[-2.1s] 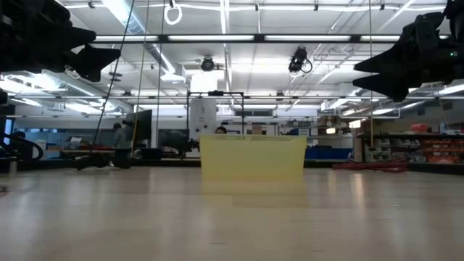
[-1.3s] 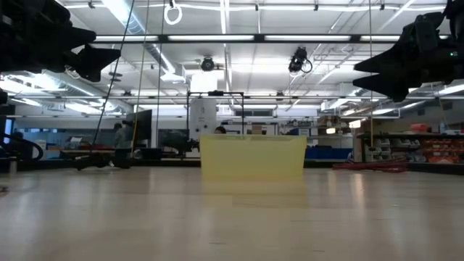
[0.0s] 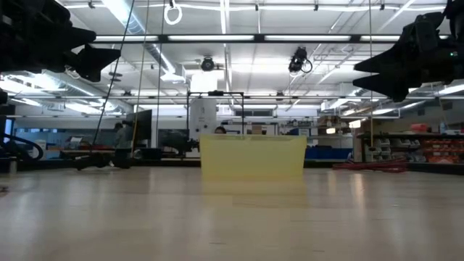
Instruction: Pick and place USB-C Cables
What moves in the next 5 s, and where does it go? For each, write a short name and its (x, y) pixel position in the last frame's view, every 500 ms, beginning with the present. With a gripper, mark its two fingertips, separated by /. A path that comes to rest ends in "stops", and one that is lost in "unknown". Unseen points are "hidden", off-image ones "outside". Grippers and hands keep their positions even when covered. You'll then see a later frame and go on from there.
robot's left gripper: (120, 54)/(96, 37) (120, 54)/(96, 37) (118, 29)/outside (118, 30)/outside (118, 32)/outside (124, 56)/(106, 29) (120, 24)/outside (117, 50)/(121, 47) (101, 110)/(105, 117) (88, 128)/(99, 131) (94, 143)/(104, 144)
robot's right gripper: (354, 70)/(353, 85) (354, 70)/(353, 85) (354, 70)/(353, 85) (354, 59)/(352, 76) (369, 5)/(361, 32) (367, 8)/(361, 34) outside/(366, 6) outside/(340, 12) outside outside/(312, 4) outside/(312, 2)

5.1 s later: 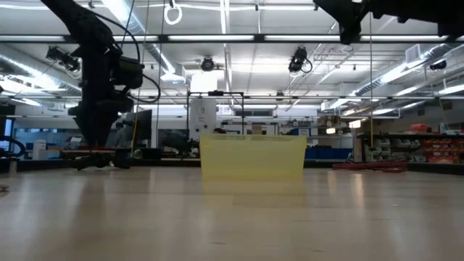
black coiled cable: (103, 162) (104, 162) (109, 157) (134, 137) (171, 114) (216, 91) (242, 99) (247, 116) (244, 127) (246, 149) (246, 163)
robot's left gripper: (93, 146)/(103, 147) (99, 161)/(108, 163) (101, 168)/(104, 169) (120, 152)/(122, 152) (190, 87)/(192, 84) (220, 82)/(220, 79) (238, 121)/(239, 120) (244, 125)/(245, 124) (244, 126)/(246, 125) (243, 126)/(246, 125) (219, 113)/(216, 111)
robot's right gripper: outside outside outside/(314, 0) outside/(312, 6) outside/(311, 10) outside outside outside outside outside outside

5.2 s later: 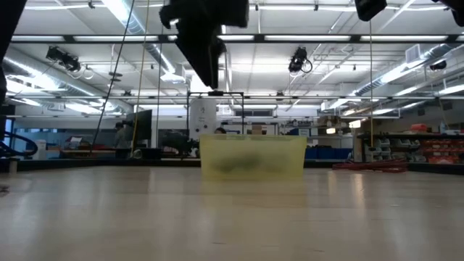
white coiled cable: (1, 188) (1, 188) (1, 188) (1, 188) (1, 188) (1, 188) (1, 188) (1, 188) (1, 188) (4, 181) (71, 138)
robot's left gripper: (214, 88)/(209, 85) (143, 43)/(118, 34) (112, 35)/(80, 22) (72, 13)/outside (30, 9)/outside outside outside outside outside outside (70, 152)/(74, 152)

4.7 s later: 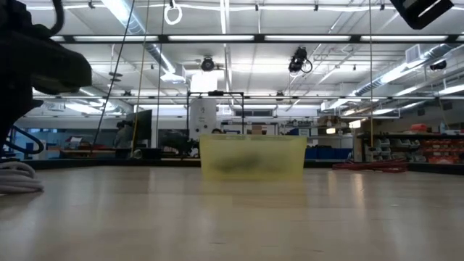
white coiled cable: (6, 178) (115, 112) (201, 86) (228, 100) (233, 127) (238, 134) (241, 156) stops
robot's left gripper: outside (129, 120)/(132, 119) (207, 92)/(208, 91) (233, 103)/(233, 102) (240, 130)/(240, 130) (240, 132)/(241, 132) (239, 132)/(242, 131) (258, 108)/(261, 106) (267, 7)/(269, 0) outside (205, 8)/(205, 1)
robot's right gripper: outside outside outside outside outside/(323, 23) outside/(322, 25) outside/(322, 25) (322, 10)/(317, 43) (318, 0)/(314, 33) outside (328, 0)/(332, 23)

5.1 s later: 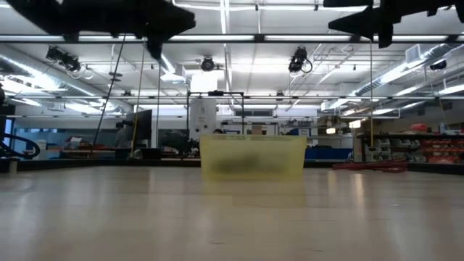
red coiled cable: (370, 166) (370, 166) (370, 166) (370, 166) (370, 166) (370, 166) (370, 166) (367, 158) (338, 129) (281, 88) (255, 101)
robot's left gripper: (195, 21)/(194, 14) (172, 45)/(169, 38) (162, 55)/(159, 49) (160, 67)/(157, 61) (156, 71)/(153, 64) (153, 69)/(149, 62) (153, 69)/(150, 62) (154, 71)/(150, 64) (155, 74)/(152, 67) (157, 66)/(154, 59) (156, 67)/(154, 60)
robot's right gripper: (323, 4)/(328, 25) (302, 32)/(310, 41) (340, 101)/(348, 101) (354, 146)/(360, 143) (359, 154)/(364, 151) (367, 161)/(374, 158) (363, 173)/(370, 171) (368, 172)/(369, 171) (318, 116)/(318, 116) (264, 58)/(264, 59) (251, 114)/(250, 114)

